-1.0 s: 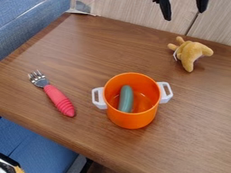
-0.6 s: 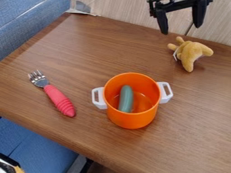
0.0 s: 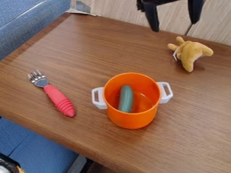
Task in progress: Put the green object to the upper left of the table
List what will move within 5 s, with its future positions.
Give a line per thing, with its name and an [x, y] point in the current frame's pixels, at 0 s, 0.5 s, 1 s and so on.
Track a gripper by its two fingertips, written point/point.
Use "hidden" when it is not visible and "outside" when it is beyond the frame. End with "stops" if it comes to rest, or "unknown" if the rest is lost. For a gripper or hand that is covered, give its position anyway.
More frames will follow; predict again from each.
green toy cucumber: [126, 101] [126, 101] [126, 101] [126, 101] [131, 94] [140, 96] [139, 91] [140, 78] [142, 51] [141, 11] [132, 12]
orange pot with white handles: [132, 100] [132, 100] [132, 100] [132, 100] [137, 94] [140, 93] [139, 94] stops
black robot gripper: [156, 31]/[193, 24] [131, 51]/[172, 49] [114, 69]/[151, 74] [116, 87]/[151, 95] [119, 99]/[151, 105] [125, 100]/[151, 106] [129, 96]/[149, 101] [130, 83]/[151, 88] [132, 57]/[152, 59] [131, 18]/[150, 16] [124, 19]/[141, 18]

